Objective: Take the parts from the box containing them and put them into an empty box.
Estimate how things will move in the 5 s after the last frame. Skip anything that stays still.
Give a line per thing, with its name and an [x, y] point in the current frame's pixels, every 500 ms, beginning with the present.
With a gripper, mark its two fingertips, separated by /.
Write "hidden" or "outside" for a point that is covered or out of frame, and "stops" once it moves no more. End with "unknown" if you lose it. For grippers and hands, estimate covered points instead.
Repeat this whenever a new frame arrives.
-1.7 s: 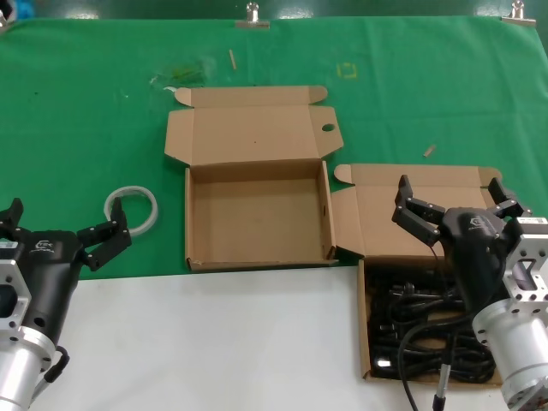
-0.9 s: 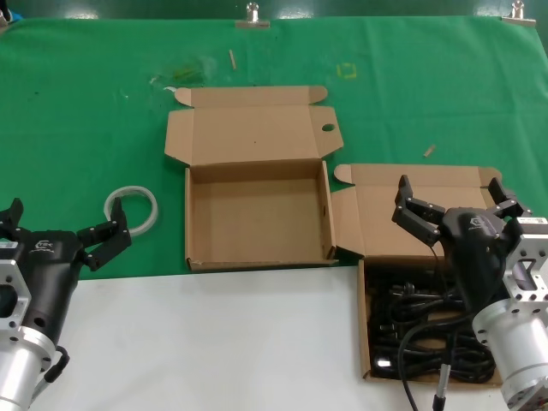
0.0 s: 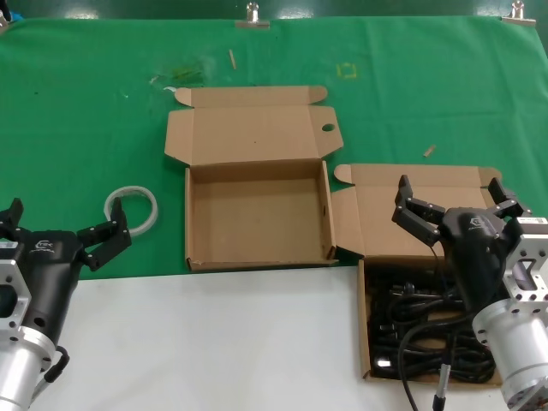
robot's right gripper: [406, 179]/[493, 182] [405, 178]/[492, 181] [406, 190]/[493, 194] [404, 205]/[490, 210] [390, 223]/[474, 232] [386, 248]/[471, 260] [407, 292]/[499, 300] [422, 329]/[517, 329] [436, 327]/[532, 317] [433, 325]/[520, 297] [422, 309]/[500, 272]

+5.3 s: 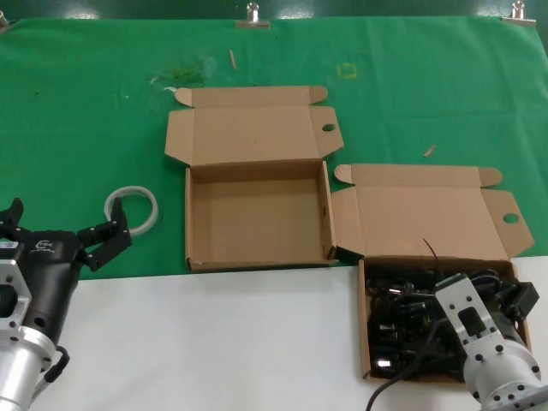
bundled black power cable: [448, 294] [446, 293] [448, 289] [450, 282] [452, 272] [436, 250] [390, 216] [343, 183] [307, 169] [285, 184] [264, 199]
robot's right gripper: [423, 316]/[500, 280] [423, 304]/[494, 269] [428, 296]/[482, 268] [435, 285]/[464, 271] [441, 273]/[450, 269] [450, 257]/[456, 254] [435, 231]/[440, 228] [358, 169]/[362, 167] [261, 157]/[265, 154] [222, 181]/[226, 178] [253, 191]/[257, 189]

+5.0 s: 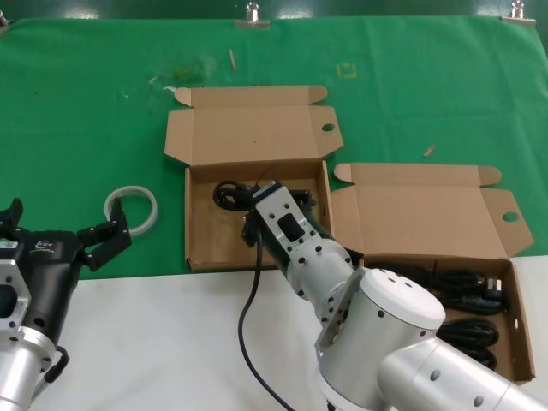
bundled black power cable: [264, 199] [249, 196] [252, 226] [253, 232] stops
robot's right gripper: [253, 191]/[257, 189] [241, 190]/[245, 187] [236, 192]/[241, 188] [257, 192]/[273, 183] [318, 210]/[360, 194] [332, 190]/[403, 175] [356, 172]/[441, 164] [381, 163]/[469, 161] [402, 167]/[491, 167] [415, 179]/[502, 179] [415, 180]/[503, 179]

